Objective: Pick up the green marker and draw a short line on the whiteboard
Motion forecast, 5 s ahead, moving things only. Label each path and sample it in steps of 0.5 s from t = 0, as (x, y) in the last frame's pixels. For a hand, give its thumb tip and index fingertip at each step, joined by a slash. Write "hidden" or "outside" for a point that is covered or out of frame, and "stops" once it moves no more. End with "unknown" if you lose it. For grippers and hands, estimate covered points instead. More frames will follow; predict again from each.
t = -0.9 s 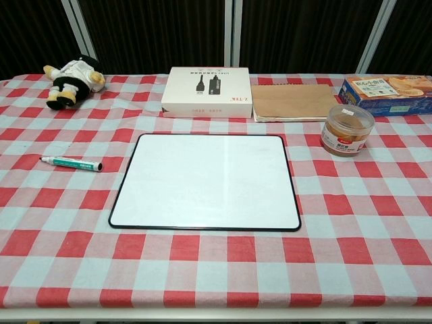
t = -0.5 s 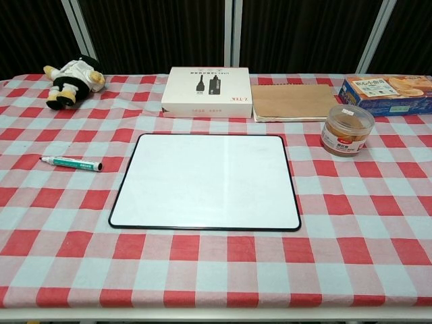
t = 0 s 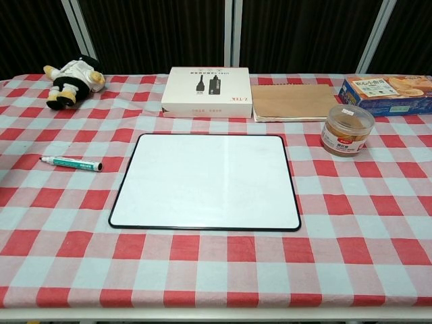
green marker: (72, 163) (72, 163) (72, 163) (72, 163) (97, 145) (135, 124) (158, 125) (167, 136) (175, 151) (161, 142) (114, 143)
robot hand: outside (53, 166)/(65, 143) (65, 168)/(73, 149) (74, 169)/(77, 158) (101, 149)/(98, 140) (139, 126)/(132, 120) (163, 127)/(156, 122) (172, 138)/(165, 132) (180, 154)/(172, 148) (166, 146)/(158, 139) (117, 143)/(119, 130)

